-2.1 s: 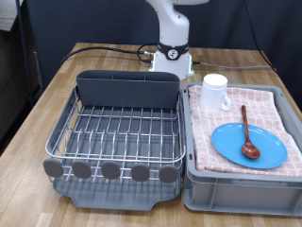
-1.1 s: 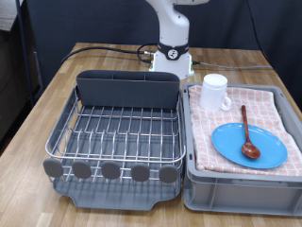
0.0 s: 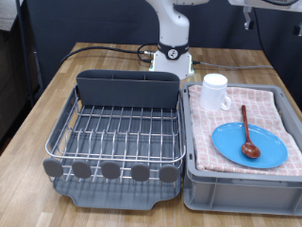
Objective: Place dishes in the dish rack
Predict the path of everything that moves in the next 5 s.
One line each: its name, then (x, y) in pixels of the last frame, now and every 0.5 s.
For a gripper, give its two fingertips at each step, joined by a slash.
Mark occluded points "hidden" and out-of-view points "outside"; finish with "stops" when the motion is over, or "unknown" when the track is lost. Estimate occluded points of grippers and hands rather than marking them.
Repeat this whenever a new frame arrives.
gripper: (251, 30)/(291, 35) (264, 61)/outside (258, 77)/(293, 81) (258, 83)/(293, 87) (262, 103)/(298, 108) (260, 111)/(294, 116) (246, 118)/(280, 123) (234, 123)/(267, 127) (232, 125)/(264, 130) (238, 126)/(259, 129) (248, 129)/(250, 129)

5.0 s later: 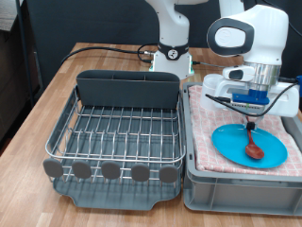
brown wooden spoon: (251, 136) (251, 136) (251, 136) (251, 136) (251, 136) (251, 136) (252, 135) (252, 130) (250, 109) (244, 99) (235, 98)
gripper: (248, 129)/(250, 129) (249, 129)/(249, 129) (246, 128)/(259, 130) (240, 126)/(269, 130) (234, 127)/(265, 132) (239, 128)/(257, 131) (245, 131)/(249, 131) (250, 127)/(254, 128) (253, 107)/(257, 108) (250, 97)/(253, 98) (240, 93)/(243, 95)

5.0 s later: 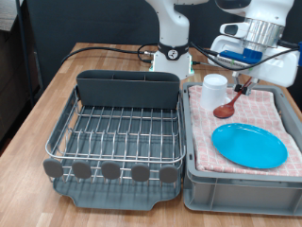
brown wooden spoon: (235, 98) (207, 80) (189, 67) (176, 58) (166, 49) (158, 50) (155, 55) (151, 64) (141, 74) (140, 82) (141, 82)
gripper: (240, 93)/(243, 95) (216, 76)/(219, 78) (201, 64)/(203, 65) (187, 56)/(188, 58) (172, 48)/(172, 49) (162, 49)/(163, 51) (160, 53)/(160, 54) (156, 62)/(156, 64) (144, 68)/(144, 69) (142, 62)/(144, 72) (157, 51)/(168, 63)

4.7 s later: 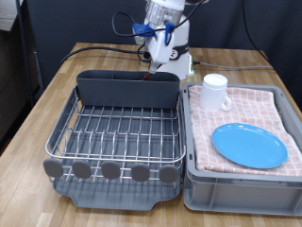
gripper: (146, 59)/(150, 71) (167, 45)/(182, 57) (193, 36)/(217, 47) (198, 41)/(227, 49) (208, 48)/(238, 57) (215, 72)/(246, 78) (212, 90)/(244, 92) (209, 99)/(240, 100) (207, 111)/(237, 111) (210, 120)/(240, 120) (213, 127)/(243, 127)

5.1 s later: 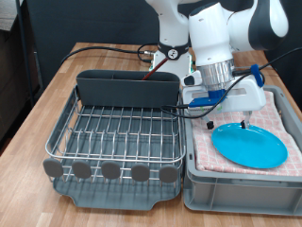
blue oval plate: (250, 146) (251, 146) (259, 148) (261, 148) (264, 147) (266, 147) (258, 139) (249, 128) (236, 108) (228, 95) (205, 84)
gripper: (213, 129)/(243, 128) (217, 133)/(248, 132) (223, 134)/(245, 133) (233, 134)/(236, 134) (233, 134)/(234, 134) (232, 131)/(233, 131) (228, 121)/(229, 121) (220, 107)/(221, 107) (209, 85)/(210, 86) (198, 64)/(199, 64) (186, 62)/(187, 62)

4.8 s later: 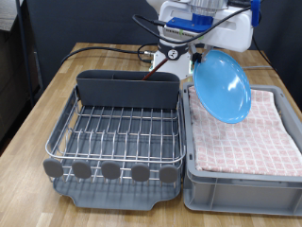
blue oval plate: (222, 87) (179, 81) (146, 76) (129, 74) (114, 74) (102, 72) (90, 74) (83, 84) (85, 96) (88, 104) (90, 111)
gripper: (196, 62)/(197, 63) (159, 58)/(160, 58) (118, 50)/(119, 51) (111, 50)/(112, 50) (93, 50)/(94, 50) (87, 48)/(88, 49) (75, 47)/(76, 47) (70, 61)/(71, 62) (75, 74)/(76, 74) (78, 83)/(79, 83) (81, 91)/(82, 91)

